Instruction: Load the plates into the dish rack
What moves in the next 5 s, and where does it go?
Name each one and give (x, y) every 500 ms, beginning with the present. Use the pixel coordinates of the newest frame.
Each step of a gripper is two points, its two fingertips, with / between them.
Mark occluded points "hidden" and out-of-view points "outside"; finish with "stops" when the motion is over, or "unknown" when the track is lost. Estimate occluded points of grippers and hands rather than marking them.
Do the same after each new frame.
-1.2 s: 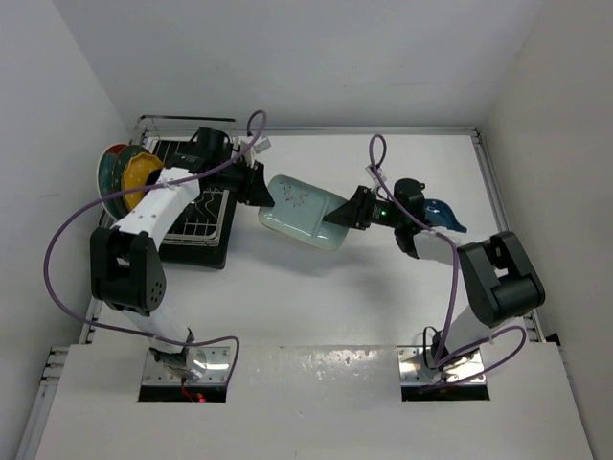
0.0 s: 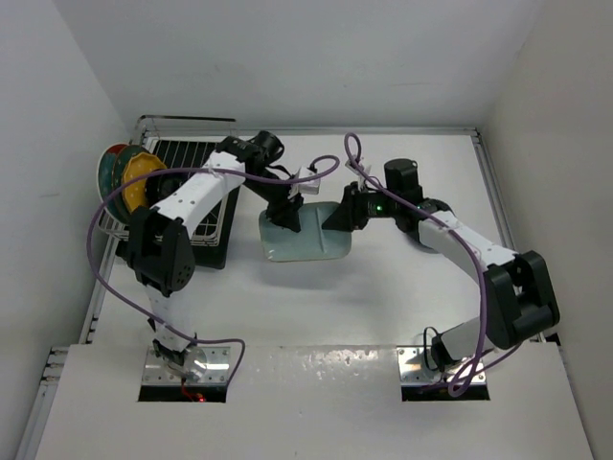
pale green rectangular plate: (306, 233) (275, 198) (205, 156) (171, 180) (176, 191) (179, 193) (183, 195) stops
dark blue leaf-shaped plate: (428, 221) (428, 221) (428, 221) (428, 221) (428, 221) (428, 221) (428, 221) (428, 221) (423, 217) (393, 208) (339, 226)
left gripper: (298, 231)/(300, 221) (268, 196)/(272, 190) (203, 156)/(210, 154) (172, 179)/(179, 178) (175, 188)/(182, 186) (173, 181)/(184, 179) (172, 173)/(185, 172) (173, 171)/(187, 170) (177, 174)/(192, 174) (197, 182)/(211, 180) (251, 208)/(267, 189)
right gripper: (322, 226)/(327, 229) (329, 213)/(340, 221) (346, 200)/(356, 216) (349, 205)/(359, 221) (358, 207)/(368, 222) (384, 209)/(394, 222) (410, 212)/(420, 222) (431, 215)/(441, 228) (441, 218)/(449, 233) (420, 217)/(425, 222) (369, 222)/(374, 228)

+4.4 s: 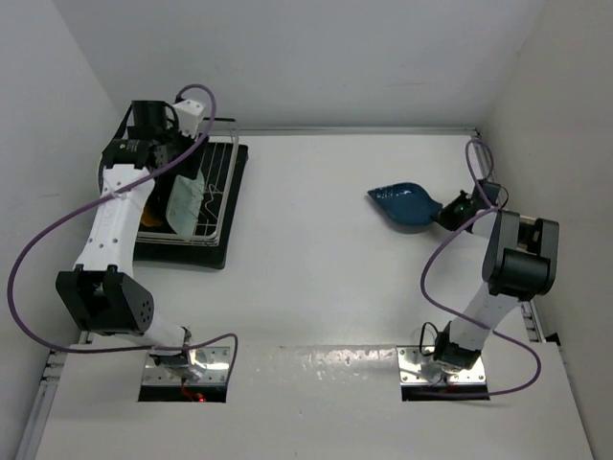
dark blue leaf-shaped plate: (406, 204) (352, 222) (303, 233) (284, 213) (244, 187) (191, 173) (188, 191) (193, 195) (196, 197) stops
left gripper: (184, 175)/(197, 178) (238, 202)/(254, 187) (281, 221)/(298, 194) (269, 202)/(281, 188) (235, 179)/(244, 174) (188, 167)/(196, 165) (185, 184)/(194, 182) (184, 189)/(194, 186) (185, 192)/(196, 188) (186, 196)/(202, 189) (186, 241)/(208, 226)
right gripper: (432, 216)/(437, 220) (381, 221)/(386, 226) (336, 222)/(341, 228) (319, 203)/(325, 209) (308, 192)/(315, 197) (311, 198)/(318, 203) (315, 202)/(322, 207) (317, 200)/(324, 205) (318, 200)/(326, 205) (319, 200)/(327, 205) (336, 217)/(344, 227)

